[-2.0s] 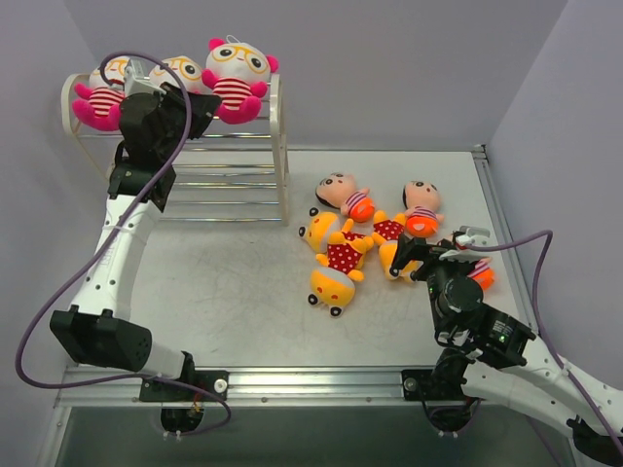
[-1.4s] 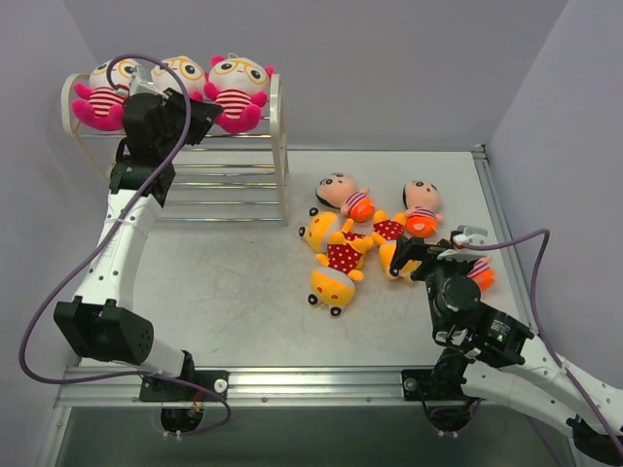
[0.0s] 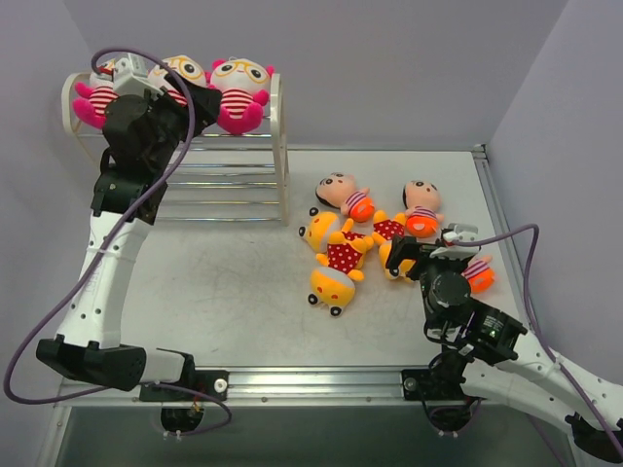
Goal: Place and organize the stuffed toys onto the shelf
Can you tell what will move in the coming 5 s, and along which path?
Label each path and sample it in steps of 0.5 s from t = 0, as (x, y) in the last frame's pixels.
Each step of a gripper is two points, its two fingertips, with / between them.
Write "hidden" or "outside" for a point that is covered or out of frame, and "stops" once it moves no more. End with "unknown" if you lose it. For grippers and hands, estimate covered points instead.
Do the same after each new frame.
robot's left gripper: (195, 106)/(219, 92) (193, 103)/(223, 98) (212, 101)/(229, 100) (211, 105)/(228, 104) (210, 100)/(237, 98) (174, 104)/(215, 101) (148, 199)/(190, 197) (147, 250)/(186, 244) stops
robot's right gripper: (393, 235)/(436, 239) (391, 236)/(434, 239) (389, 237)/(431, 239) (388, 237)/(431, 239) (388, 237)/(431, 239) (388, 237)/(431, 239) (385, 235)/(429, 238) (381, 238)/(424, 241) (368, 243)/(409, 245) (365, 238)/(399, 241) (347, 249)/(378, 247)

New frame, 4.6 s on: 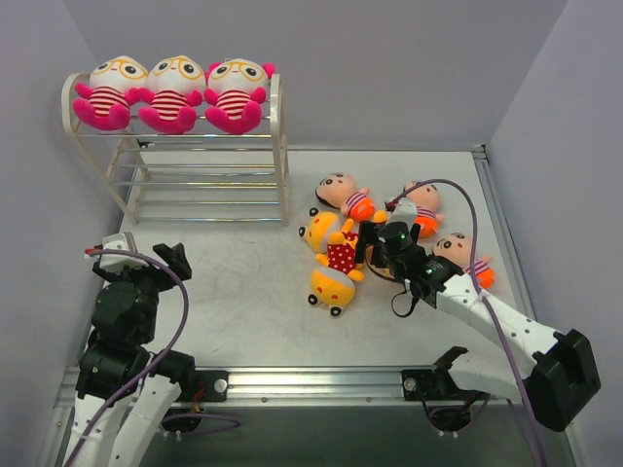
yellow plush in polka-dot dress: (337, 274) (336, 276) (335, 277) (332, 277) (324, 267) (331, 251) (338, 243) (335, 240) (324, 237) (321, 252) (321, 274)
robot's left gripper: (142, 253)/(179, 244) (146, 252)/(183, 242) (148, 252)/(184, 243) (153, 250)/(190, 243) (176, 247)/(210, 242) (238, 248)/(267, 248) (286, 244)/(316, 249) (296, 245)/(324, 249) (309, 243)/(309, 243) (296, 243)/(296, 243) (299, 267)/(299, 267)
robot's right gripper: (357, 246)/(389, 247) (337, 239)/(368, 234) (326, 244)/(351, 232) (333, 249)/(335, 247) (336, 238)/(339, 238) (363, 230)/(366, 232) (368, 233)/(370, 235) (365, 230)/(367, 231) (355, 232)/(364, 237) (338, 229)/(368, 220) (313, 258)/(333, 236)

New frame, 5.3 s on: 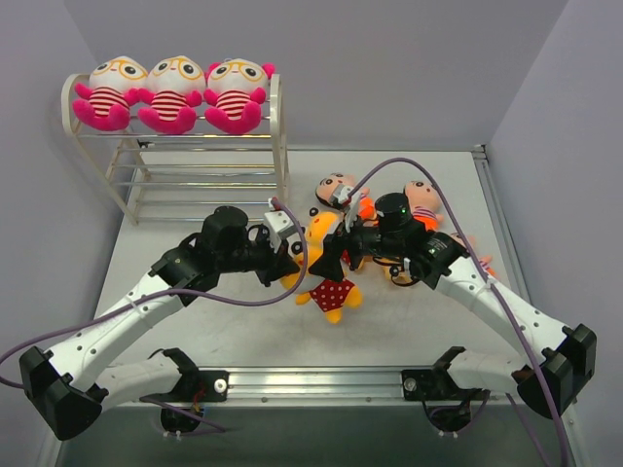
yellow plush in polka-dot dress: (319, 279) (319, 278) (317, 262) (332, 237) (339, 230) (340, 229) (340, 229) (339, 229) (337, 229) (312, 224) (271, 216)
robot's left gripper: (299, 267)/(299, 267) (298, 264)/(298, 265) (251, 226)/(281, 243) (277, 244)/(307, 260) (295, 249)/(323, 265) (300, 250)/(326, 265) (297, 253)/(321, 268) (303, 254)/(325, 269) (311, 258)/(320, 264) (305, 259)/(305, 259) (265, 252)/(265, 252)
robot's right gripper: (309, 269)/(323, 245) (310, 264)/(312, 261) (317, 248)/(321, 246) (346, 223)/(350, 224) (351, 219)/(355, 220) (351, 219)/(354, 220) (352, 219)/(355, 220) (348, 221)/(351, 223) (349, 221)/(352, 222) (341, 222)/(352, 225) (333, 226)/(358, 229)

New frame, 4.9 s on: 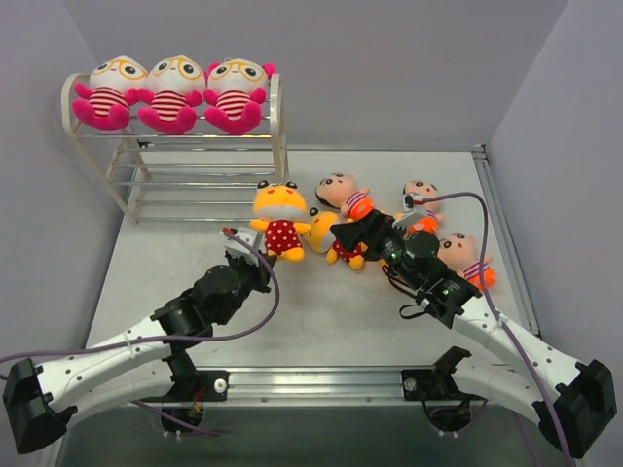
yellow plush in polka-dot dress: (280, 218) (236, 208) (196, 179) (176, 172) (167, 162) (158, 152) (150, 147) (142, 144) (138, 142) stops
robot's left gripper: (275, 254)/(275, 254) (233, 245)/(233, 245) (194, 214)/(194, 214) (172, 205)/(172, 205) (157, 187)/(157, 187) (143, 182)/(143, 182) (137, 180)/(137, 180) (128, 173)/(128, 173) (127, 173)/(127, 173) (124, 172)/(127, 172) (113, 169)/(127, 171)
robot's right gripper: (333, 226)/(356, 230) (339, 226)/(366, 226) (346, 229)/(375, 224) (352, 232)/(382, 224) (350, 235)/(381, 226) (350, 239)/(380, 229) (350, 240)/(381, 230) (348, 241)/(379, 231) stops

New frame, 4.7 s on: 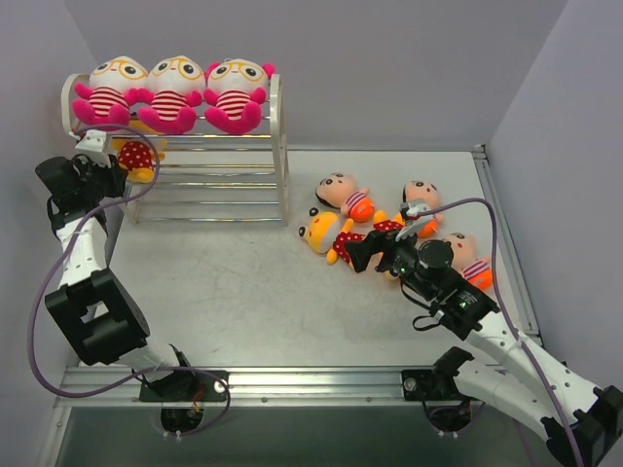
robot's left gripper: (119, 169)/(126, 171) (106, 165)/(124, 167) (92, 173)/(122, 172) (78, 189)/(111, 173) (108, 201)/(136, 182) (137, 185)/(159, 172) (150, 173)/(171, 162) (141, 167)/(164, 156) (139, 165)/(165, 156) (140, 172)/(170, 165) (136, 203)/(175, 197)
robot's right gripper: (346, 242)/(376, 232) (346, 242)/(376, 232) (345, 243)/(376, 232) (346, 243)/(376, 233) (347, 244)/(377, 234) (348, 243)/(379, 233) (348, 242)/(379, 233) (348, 242)/(379, 233) (348, 242)/(379, 233) (349, 241)/(381, 233) (340, 223)/(373, 219)

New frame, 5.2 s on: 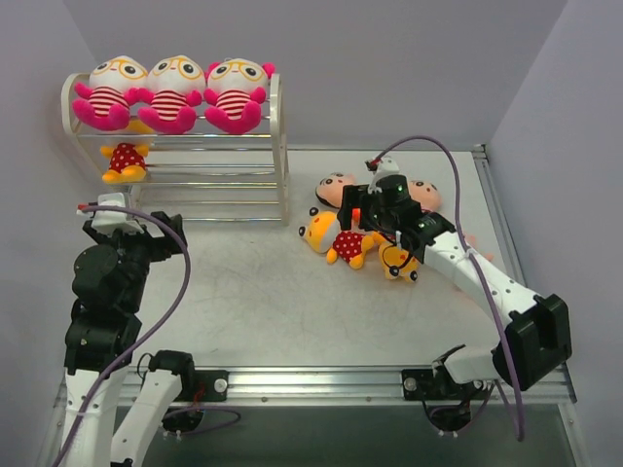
yellow plush in polka-dot dress: (334, 238) (334, 238) (331, 241) (328, 246) (327, 246) (332, 230) (338, 223) (338, 222) (330, 225) (316, 224) (263, 208)
robot's left gripper: (138, 219)/(179, 215) (183, 242)/(218, 243) (198, 245)/(230, 250) (202, 245)/(234, 252) (218, 246)/(248, 253) (257, 252)/(286, 262) (297, 255)/(327, 268) (314, 254)/(337, 265) (327, 258)/(327, 258) (306, 265)/(306, 265) (257, 258)/(257, 258)
robot's right gripper: (339, 216)/(370, 212) (326, 220)/(349, 211) (314, 235)/(329, 226) (313, 244)/(316, 242) (315, 230)/(319, 228) (339, 214)/(343, 215) (344, 209)/(347, 211) (346, 208)/(349, 210) (344, 208)/(347, 210) (333, 212)/(354, 222) (340, 214)/(370, 220)

